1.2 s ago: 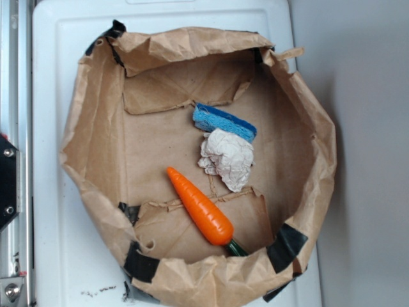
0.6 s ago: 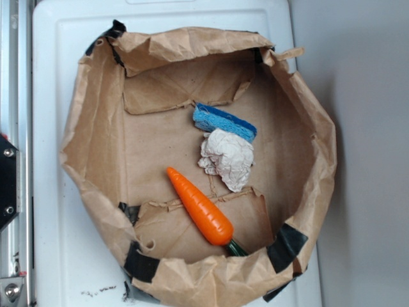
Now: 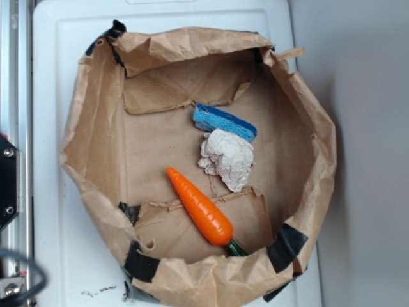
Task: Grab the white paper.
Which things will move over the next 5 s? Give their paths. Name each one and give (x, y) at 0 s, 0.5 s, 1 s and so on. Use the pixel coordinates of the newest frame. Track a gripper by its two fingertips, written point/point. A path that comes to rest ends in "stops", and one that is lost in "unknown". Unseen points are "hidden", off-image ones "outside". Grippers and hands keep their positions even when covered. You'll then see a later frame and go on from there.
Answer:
black robot gripper: outside (108, 244)/(109, 146) (178, 234)/(183, 130) (191, 227)/(198, 122) (198, 221)/(205, 120) (216, 206)/(219, 115) (234, 191)/(234, 110) (246, 179)/(244, 106) (238, 179)/(235, 115) (228, 180)/(228, 130) (222, 180)/(224, 139)

